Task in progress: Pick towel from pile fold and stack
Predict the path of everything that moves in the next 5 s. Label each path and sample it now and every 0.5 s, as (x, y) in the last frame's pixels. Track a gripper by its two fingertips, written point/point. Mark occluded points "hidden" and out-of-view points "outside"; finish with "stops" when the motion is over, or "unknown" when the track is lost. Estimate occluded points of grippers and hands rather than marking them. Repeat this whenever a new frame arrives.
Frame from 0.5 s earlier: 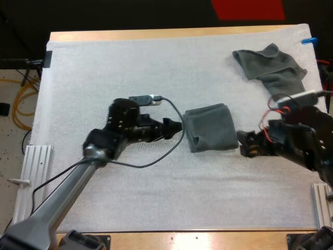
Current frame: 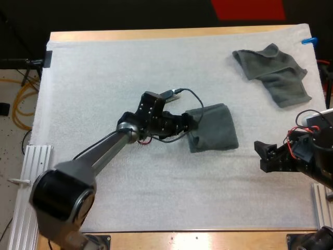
folded dark gray towel: (211, 128) (198, 128) (186, 127) (163, 127) (99, 129) stops
robot's left gripper: (186, 131)/(202, 121) (197, 135)/(214, 125) (211, 132)/(213, 132) (150, 125)/(151, 125) (86, 125)/(90, 124) (50, 117)/(71, 113) (76, 90)/(99, 89) (92, 108)/(116, 110) (52, 114)/(79, 112) (33, 144)/(65, 144) (35, 201)/(67, 201)
robot's right gripper: (256, 146)/(286, 128) (256, 146)/(286, 128) (256, 146)/(286, 128) (234, 149)/(259, 134) (227, 147)/(250, 132) (223, 147)/(246, 132) (220, 139)/(242, 123) (261, 108)/(289, 99) (299, 117)/(332, 110) (322, 145)/outside (328, 194)/outside

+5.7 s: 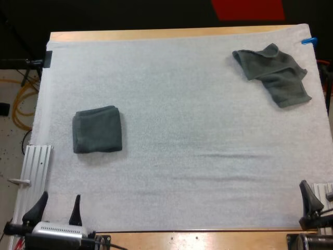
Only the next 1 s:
robot's left gripper: (45, 199)/(75, 201) (68, 179)/(93, 180) (70, 177)/(94, 178)
robot's right gripper: (303, 184)/outside (293, 178)/(327, 168) (291, 179)/(325, 168)

